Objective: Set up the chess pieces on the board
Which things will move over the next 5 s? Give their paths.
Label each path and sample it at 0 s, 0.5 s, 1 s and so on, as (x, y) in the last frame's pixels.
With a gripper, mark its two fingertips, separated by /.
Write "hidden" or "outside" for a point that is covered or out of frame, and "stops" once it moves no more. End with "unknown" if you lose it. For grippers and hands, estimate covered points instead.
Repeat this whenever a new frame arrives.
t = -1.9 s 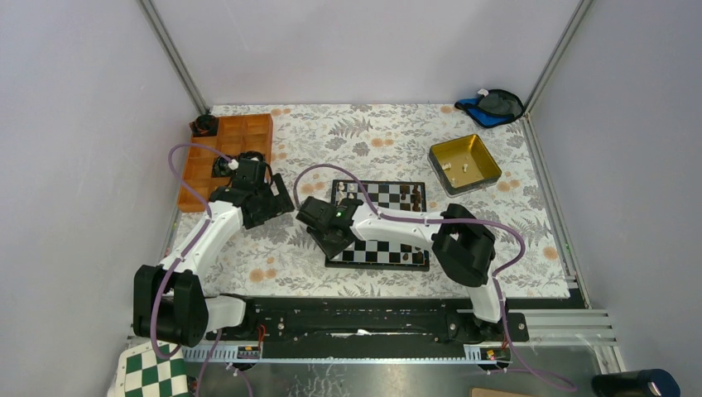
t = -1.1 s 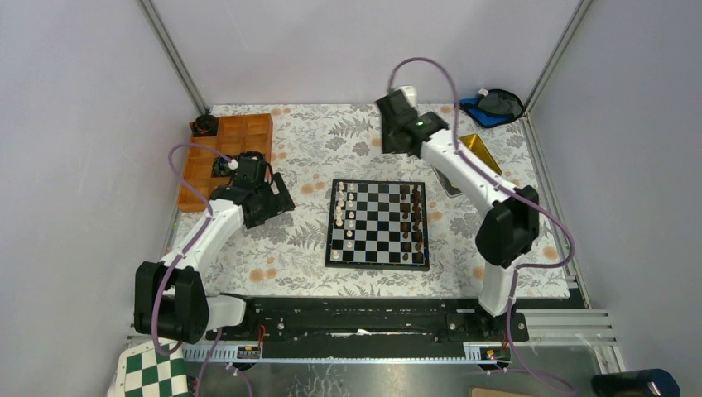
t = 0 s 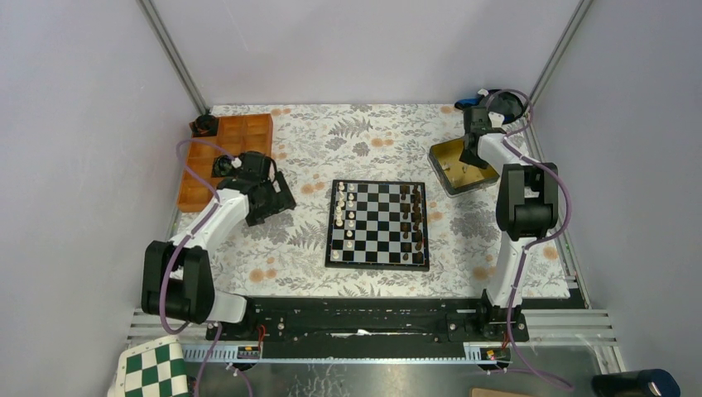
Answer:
white chess pawn: (465, 168) (465, 168) (465, 168) (465, 168) (456, 156) (437, 146) (381, 147) (362, 156) (357, 159) (356, 166) (356, 167)
left gripper: (281, 171)/(295, 206) (282, 170)/(297, 204) (283, 170)/(298, 204) (283, 170)/(298, 204) (288, 160)/(305, 194) (296, 149)/(317, 183) (319, 141)/(349, 173) (337, 145)/(367, 175) (342, 145)/(369, 176) (341, 143)/(365, 172) (345, 151)/(363, 172)
right gripper: (461, 162)/(474, 167) (458, 168)/(471, 171) (461, 170)/(468, 171) (462, 169)/(467, 170) (453, 155)/(458, 157) (435, 142)/(439, 146) (381, 143)/(384, 148) (362, 153)/(364, 157) (357, 156)/(359, 160) (356, 162)/(359, 167) (356, 163)/(358, 168)

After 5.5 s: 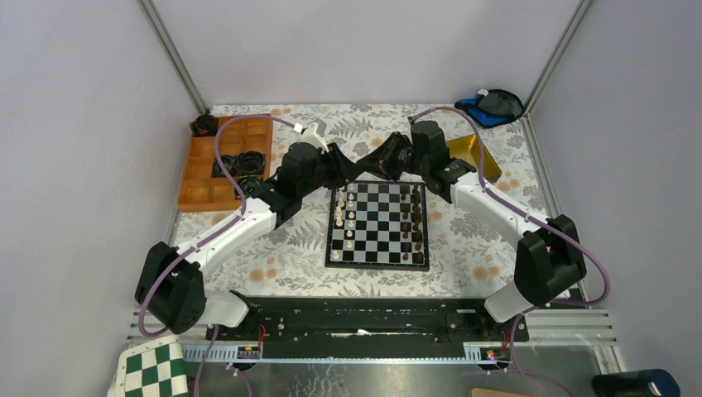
white chess pawn: (356, 168) (357, 169) (358, 170) (358, 171) (359, 172) (359, 170) (352, 186) (348, 218) (342, 239) (341, 249) (343, 251)
left gripper: (349, 159)/(361, 171) (353, 163)/(360, 172) (356, 168)/(360, 172) (357, 169)/(359, 173) (358, 170)/(359, 174) (358, 168)/(358, 172) (352, 183)/(351, 188) (349, 215)/(346, 220) (343, 237)/(340, 240) (342, 247)/(339, 250) (344, 249)/(340, 252)
right gripper: (355, 165)/(358, 169) (355, 166)/(358, 170) (355, 167)/(359, 171) (358, 169)/(365, 176) (360, 171)/(372, 181) (366, 171)/(378, 181) (384, 169)/(397, 179) (391, 174)/(404, 183) (392, 180)/(406, 189) stops

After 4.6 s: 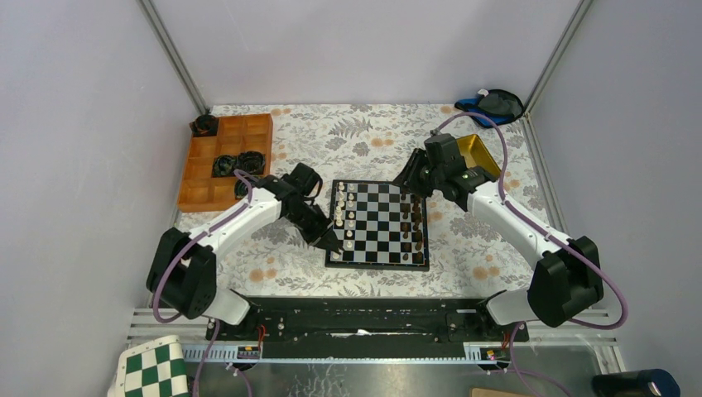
left gripper: (342, 249)/(339, 252) (345, 249)/(341, 252) (347, 249)/(343, 253) (349, 250)/(345, 254) (350, 251)/(346, 254) (350, 251)/(345, 254) (352, 250)/(344, 254) (352, 238)/(342, 243) (341, 203)/(342, 221) (318, 162)/(339, 201) (308, 161)/(327, 199)
right gripper: (393, 183)/(407, 193) (393, 183)/(407, 193) (393, 183)/(407, 193) (393, 183)/(407, 193) (393, 183)/(407, 193) (393, 183)/(407, 193) (393, 183)/(407, 193) (394, 178)/(409, 187) (410, 163)/(426, 172) (442, 147)/(458, 158) (451, 156)/(465, 165)

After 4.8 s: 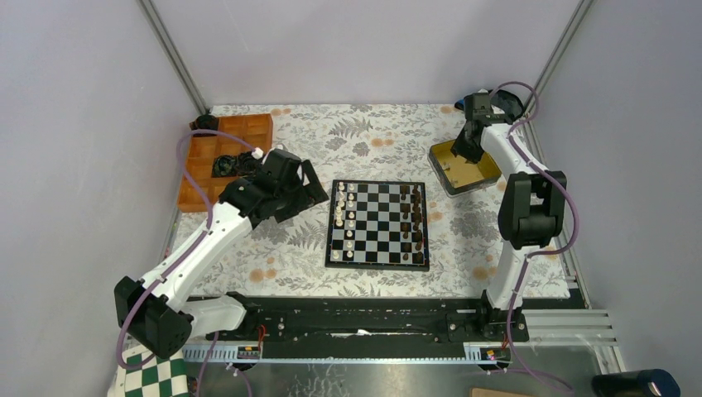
white chess piece: (453, 180) (453, 180) (453, 180) (453, 180) (454, 175) (444, 169) (411, 178) (367, 199) (342, 214) (336, 225) (333, 227)
left gripper: (308, 160)/(328, 198) (309, 162)/(326, 200) (311, 163)/(327, 201) (311, 163)/(328, 201) (310, 164)/(327, 202) (306, 170)/(322, 207) (301, 175)/(316, 212) (295, 179)/(312, 216) (291, 179)/(307, 217) (288, 180)/(304, 220) (286, 182)/(301, 220)
right gripper: (452, 152)/(466, 162) (448, 164)/(462, 173) (447, 173)/(459, 180) (450, 176)/(457, 180) (451, 172)/(456, 175) (441, 165)/(446, 169) (409, 175)/(414, 177) (365, 196)/(370, 197) (340, 212)/(346, 212) (333, 223)/(339, 222) (331, 226)/(336, 225)

